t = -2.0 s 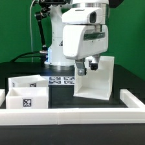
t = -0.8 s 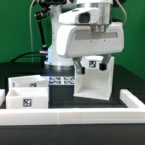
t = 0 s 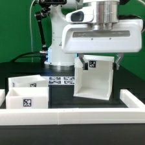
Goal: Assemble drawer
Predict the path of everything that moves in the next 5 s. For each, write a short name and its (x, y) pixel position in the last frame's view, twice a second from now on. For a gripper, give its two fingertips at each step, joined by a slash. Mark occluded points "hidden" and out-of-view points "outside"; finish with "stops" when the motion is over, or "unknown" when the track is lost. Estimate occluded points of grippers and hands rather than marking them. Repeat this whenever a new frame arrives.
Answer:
white drawer housing: (94, 77) (94, 77) (94, 77) (94, 77) (94, 77) (94, 77) (93, 77) (91, 78) (90, 80) (96, 85) (98, 87)
gripper: (89, 69)/(114, 69) (96, 62)/(121, 61) (100, 53)/(123, 53) (101, 55)/(124, 55) (103, 63)/(124, 63) (106, 64)/(118, 64) (111, 64)/(113, 64) (111, 64)/(112, 64) (110, 67)/(112, 67) (117, 71)/(119, 71) (120, 72)/(122, 72)

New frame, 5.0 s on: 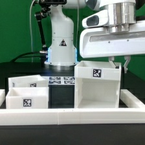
white drawer housing: (98, 87) (101, 86) (103, 85) (107, 85) (111, 85) (115, 87) (118, 89) stops
gripper: (120, 72)/(122, 72) (122, 72)/(123, 72) (121, 73)/(123, 73) (120, 73)/(121, 73) (120, 74)/(121, 74) (123, 77)/(123, 77) (127, 79)/(127, 79) (123, 76)/(130, 77) (119, 57)/(135, 55) (116, 55)/(134, 52) (97, 57)/(122, 53)

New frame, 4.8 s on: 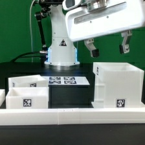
small white drawer with knob: (27, 101) (27, 101) (27, 101) (27, 101) (27, 101) (27, 101) (27, 101) (27, 101) (29, 101) (30, 101) (32, 96)
gripper: (98, 56)/(122, 53) (88, 56)/(116, 51) (68, 58)/(93, 54) (50, 67)/(74, 63) (40, 80)/(64, 78) (38, 85)/(62, 82) (35, 97)/(58, 95) (35, 102)/(57, 100) (43, 101)/(52, 101) (46, 101)/(48, 101) (51, 91)/(52, 91)

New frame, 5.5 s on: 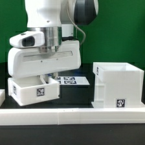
small white drawer with knob: (35, 90) (41, 91) (47, 92) (50, 92) (51, 93) (57, 95) (61, 98) (59, 99) (57, 99) (63, 99) (72, 100)
gripper: (48, 89)/(49, 88) (47, 89)/(48, 89) (48, 90)/(49, 89) (48, 90)/(48, 89) (49, 91)/(49, 90) (54, 93)/(54, 93) (56, 94)/(56, 94) (52, 96)/(52, 95) (51, 95)/(51, 95) (58, 96)/(58, 96) (63, 97)/(63, 96)

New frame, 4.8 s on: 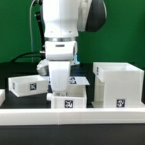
small white drawer with knob: (68, 100) (77, 99) (80, 100) (82, 102) (82, 103) (83, 103) (85, 103) (85, 103) (86, 103) (87, 103) (88, 103)
gripper: (63, 96)/(63, 96) (70, 97)/(70, 96) (70, 97)/(70, 97) (72, 99)/(72, 99) (72, 101)/(72, 100) (74, 101)/(74, 100) (75, 101)/(75, 101) (74, 101)/(74, 101) (75, 101)/(75, 101) (76, 101)/(75, 101) (77, 101)/(77, 101)

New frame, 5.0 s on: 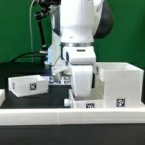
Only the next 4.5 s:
gripper: (77, 101)/(77, 101) (77, 101)/(77, 101) (80, 103)/(79, 100) (80, 96)/(77, 90) (69, 87)/(67, 81) (57, 89)/(55, 83) (48, 100)/(46, 93) (52, 105)/(49, 97) (60, 107)/(57, 99) (69, 108)/(65, 100)

